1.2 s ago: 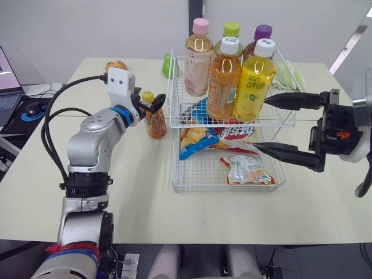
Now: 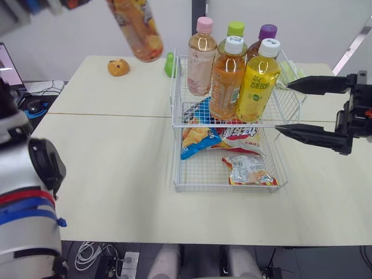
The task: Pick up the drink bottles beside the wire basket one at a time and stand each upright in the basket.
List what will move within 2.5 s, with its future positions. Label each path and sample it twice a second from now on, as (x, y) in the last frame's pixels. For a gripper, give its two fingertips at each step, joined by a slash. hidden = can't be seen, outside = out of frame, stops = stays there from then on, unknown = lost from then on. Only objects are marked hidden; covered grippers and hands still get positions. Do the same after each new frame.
iced tea bottle with yellow cap: (134, 23) (166, 53) (192, 77) stops
left gripper: outside outside (207, 48)/(195, 33) (180, 53)/(160, 30) (122, 77)/(95, 56) (105, 111)/(76, 96)
right gripper: (274, 127)/(286, 85) (282, 119)/(295, 77) (290, 110)/(304, 67) (305, 96)/(323, 55) (317, 101)/(339, 68) (313, 121)/(338, 98)

